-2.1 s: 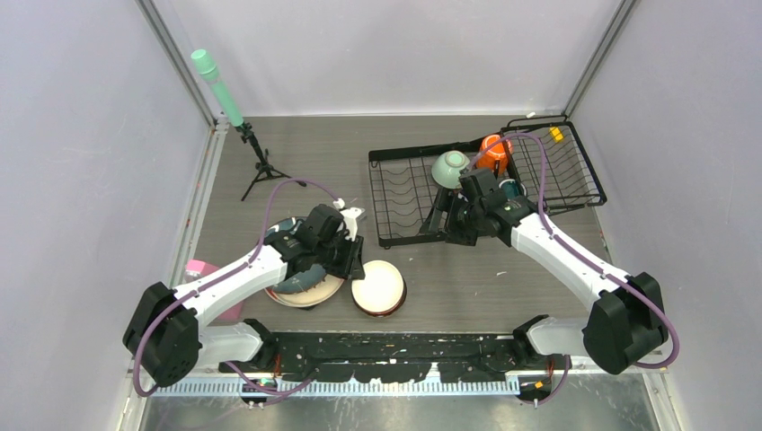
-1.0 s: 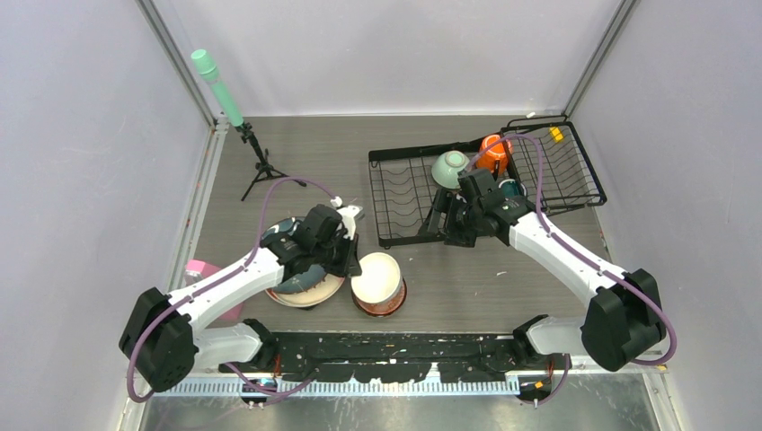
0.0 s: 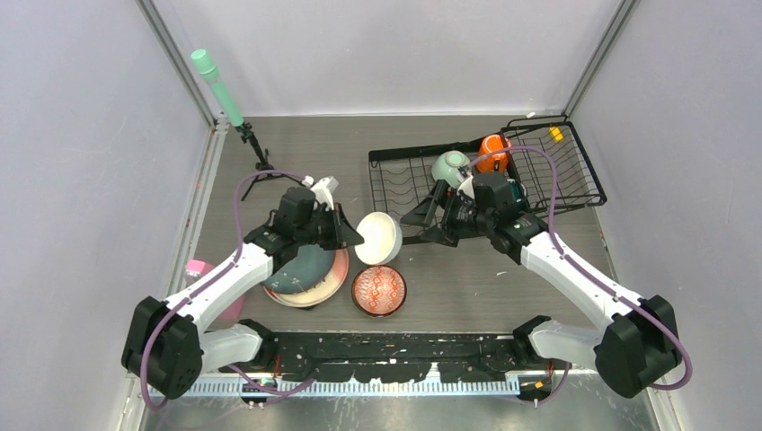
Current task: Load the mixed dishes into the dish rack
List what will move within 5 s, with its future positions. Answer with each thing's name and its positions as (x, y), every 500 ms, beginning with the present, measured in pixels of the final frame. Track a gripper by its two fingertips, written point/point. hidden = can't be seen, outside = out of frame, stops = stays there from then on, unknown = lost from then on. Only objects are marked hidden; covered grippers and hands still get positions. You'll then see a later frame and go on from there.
white bowl: (379, 238) (377, 226) (376, 223) (376, 223) (377, 223) (379, 222) (379, 220) stops
left gripper: (364, 240)/(360, 243) (364, 230)/(361, 232) (363, 226)/(360, 229) (364, 226)/(361, 229) (364, 226)/(361, 229) (366, 226)/(362, 228) (367, 224)/(363, 226) (369, 221)/(365, 224) stops
right gripper: (400, 220)/(420, 237) (395, 218)/(413, 234) (393, 215)/(411, 232) (392, 215)/(411, 232) (391, 213)/(410, 229) (388, 211)/(406, 226) stops

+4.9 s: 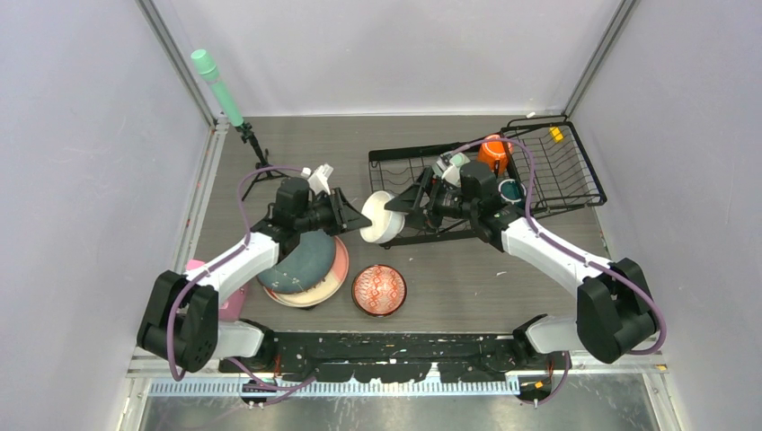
white bowl: (383, 218) (388, 221) (399, 196) (416, 178) (419, 167) (415, 169) (409, 173) stops
left gripper: (373, 221)/(368, 225) (377, 218)/(369, 224) (369, 225)/(362, 231) (362, 234)/(354, 240) (356, 237)/(349, 243) (354, 237)/(347, 243) (345, 235)/(338, 242) stops
right gripper: (383, 207)/(405, 223) (387, 209)/(408, 223) (392, 186)/(418, 196) (401, 170)/(425, 176) (395, 166)/(417, 164) (387, 170)/(406, 167) (381, 180)/(396, 174) (380, 182)/(394, 176) (378, 184)/(391, 179) (373, 183)/(386, 181) (373, 194)/(386, 187)

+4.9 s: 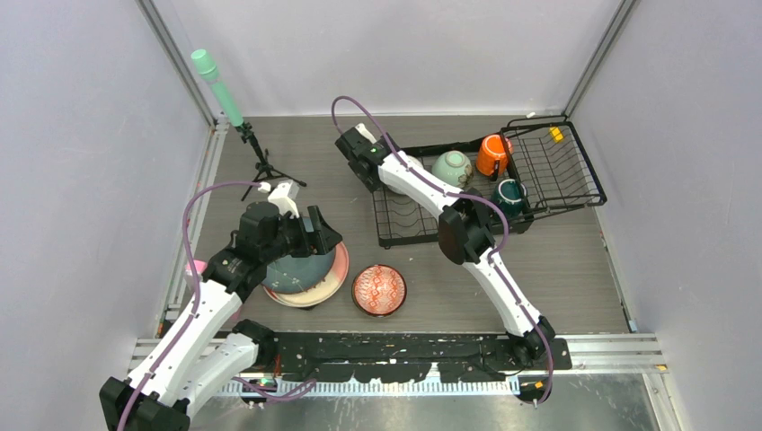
left gripper: (343, 236)/(336, 243) (342, 234)/(335, 242) (342, 233)/(335, 242) (344, 233)/(337, 242) (354, 244)/(345, 252) (366, 264)/(354, 270) (373, 277)/(357, 282) (374, 282)/(357, 285) stops
right gripper: (370, 192)/(383, 185) (381, 201)/(397, 196) (391, 211)/(411, 208) (399, 218)/(422, 219) (401, 231)/(428, 235) (399, 248)/(427, 254) (399, 257)/(424, 264) stops

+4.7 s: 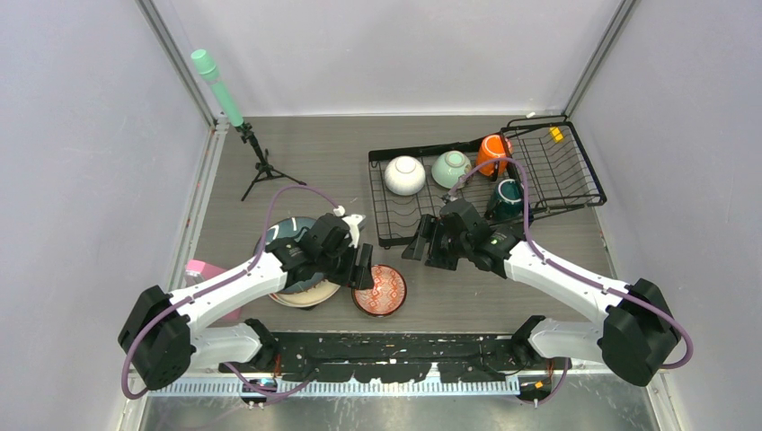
right gripper: (402, 257)/(426, 265) (402, 256)/(427, 265) (402, 255)/(427, 264) (402, 256)/(426, 263) (400, 256)/(424, 263) (398, 259)/(421, 268) (396, 261)/(417, 269) (394, 263)/(413, 270) (393, 268)/(411, 274) (392, 275)/(407, 279) (391, 281)/(405, 283)

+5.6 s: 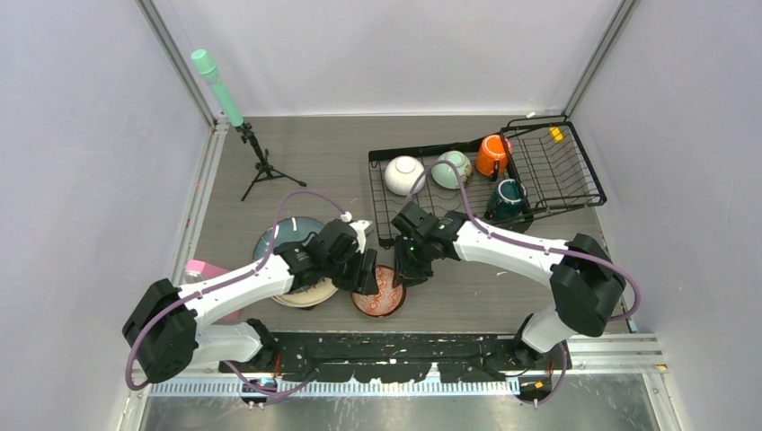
red and blue patterned bowl: (377, 290) (377, 290) (378, 286) (380, 279) (380, 271) (377, 268) (375, 267) (371, 261) (367, 252) (368, 240) (368, 232)
left gripper: (379, 292)/(356, 292) (379, 290)/(357, 291) (377, 287)/(357, 289) (370, 280)/(356, 285) (365, 272)/(355, 277) (363, 263)/(354, 269) (360, 264)/(353, 269) (357, 260)/(351, 264) (355, 252)/(349, 256) (358, 242)/(353, 245) (360, 235)/(355, 238)
right gripper: (393, 286)/(405, 286) (397, 285)/(406, 285) (399, 282)/(406, 282) (399, 277)/(406, 277) (400, 270)/(407, 270) (397, 267)/(406, 268) (394, 264)/(405, 266) (389, 257)/(404, 261) (381, 247)/(404, 255) (375, 236)/(396, 248) (373, 228)/(392, 244)

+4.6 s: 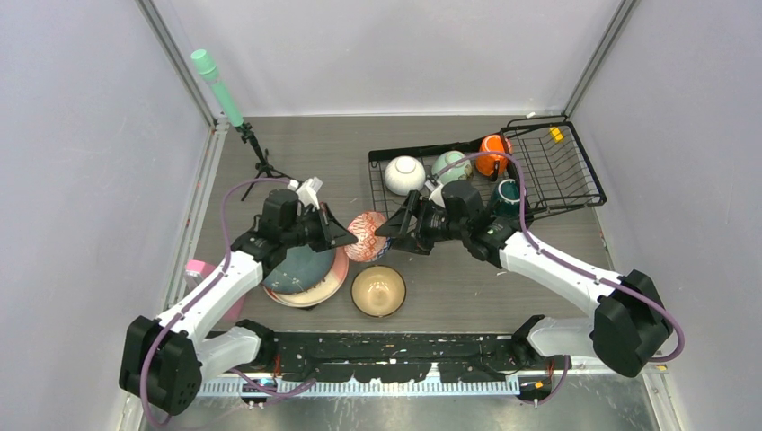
red and blue patterned bowl: (368, 237) (369, 231) (369, 228) (370, 230) (370, 229) (370, 227) (370, 226) (370, 224) (374, 223) (391, 216) (422, 199)
right gripper: (374, 233)/(394, 246) (373, 226)/(392, 243) (373, 223)/(391, 240) (374, 224)/(391, 240) (374, 222)/(391, 240) (374, 221)/(390, 239) (373, 219)/(389, 237) (371, 217)/(389, 236) (373, 215)/(394, 232) (387, 209)/(409, 221) (410, 197)/(434, 202)

